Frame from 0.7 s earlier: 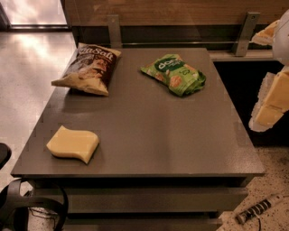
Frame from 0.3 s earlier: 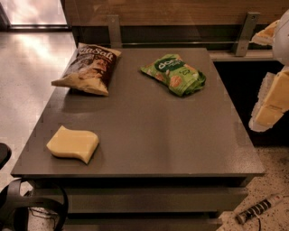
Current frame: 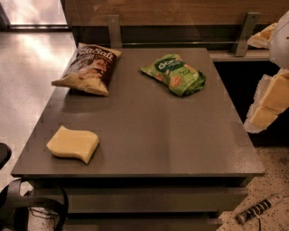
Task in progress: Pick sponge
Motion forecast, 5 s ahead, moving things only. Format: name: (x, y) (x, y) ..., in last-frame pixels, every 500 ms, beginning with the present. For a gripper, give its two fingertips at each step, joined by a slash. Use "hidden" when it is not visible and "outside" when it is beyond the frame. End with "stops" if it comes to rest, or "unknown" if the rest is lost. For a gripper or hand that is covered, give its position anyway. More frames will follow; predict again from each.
robot gripper: (248, 42)/(247, 129) (217, 68)/(215, 147) (189, 82)/(183, 158) (169, 88)/(161, 162) (166, 89)/(157, 162) (146, 98)/(136, 166) (129, 105)/(116, 171) (115, 108)/(101, 174) (103, 111)/(86, 178) (92, 116)/(73, 178) (83, 125)/(68, 168)

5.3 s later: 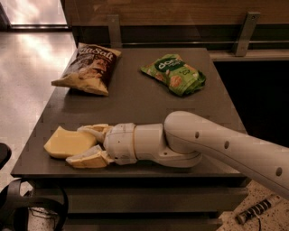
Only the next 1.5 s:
yellow sponge: (71, 145) (70, 146) (70, 138) (70, 130)
robot gripper: (78, 130)/(67, 160) (76, 132)/(68, 158) (76, 124)/(68, 150) (77, 115)/(70, 142)

